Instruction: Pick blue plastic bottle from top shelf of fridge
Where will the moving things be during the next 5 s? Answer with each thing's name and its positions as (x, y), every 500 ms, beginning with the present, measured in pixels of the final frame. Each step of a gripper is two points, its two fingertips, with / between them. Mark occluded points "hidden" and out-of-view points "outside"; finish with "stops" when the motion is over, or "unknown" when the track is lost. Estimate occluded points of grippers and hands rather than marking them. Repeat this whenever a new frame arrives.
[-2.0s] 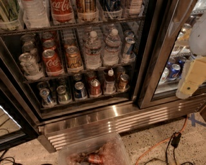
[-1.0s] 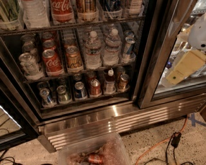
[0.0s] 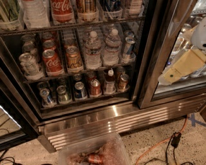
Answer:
robot gripper with yellow fingers: (161, 81)/(183, 35) (154, 70)/(182, 32) (146, 57)/(180, 29) (139, 46)/(178, 24) (133, 40)/(176, 19) (127, 34)/(174, 15) (117, 27)/(167, 11) (115, 26)/(165, 10) (113, 25)/(161, 9) (103, 27)/(153, 6) (96, 32)/(146, 5)

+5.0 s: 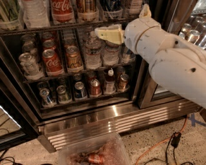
robot gripper with yellow fingers: (96, 32)/(146, 5) (100, 38)/(148, 11) (104, 38)/(151, 13) (103, 37)/(151, 12) (104, 34)/(151, 10) (103, 32)/(149, 11) (101, 28)/(147, 7) (104, 21)/(145, 3) (108, 15)/(143, 0) (111, 15)/(145, 0) (113, 15)/(148, 0)

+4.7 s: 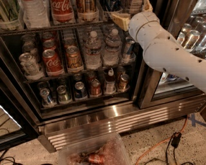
robot gripper with yellow fingers: (112, 15)/(146, 0) (113, 15)/(149, 0) (123, 4)/(146, 0) (122, 4)/(145, 0) (122, 3)/(145, 0) (123, 3)/(145, 0) (123, 2)/(144, 0) (123, 2)/(144, 0) (123, 2)/(143, 0) (122, 2)/(141, 0) (122, 2)/(141, 0)

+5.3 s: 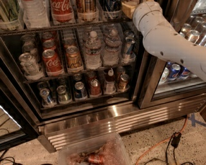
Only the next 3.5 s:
plastic tea bottle with blue and white label: (133, 4) (133, 3) (133, 2) (133, 1) (132, 0) (129, 1) (124, 3) (120, 7)
robot gripper with yellow fingers: (122, 2)/(141, 0) (122, 2)/(141, 0) (122, 1)/(141, 0) (122, 0)/(141, 0) (122, 0)/(141, 0) (120, 3)/(138, 1) (114, 11)/(133, 3) (112, 19)/(131, 7)

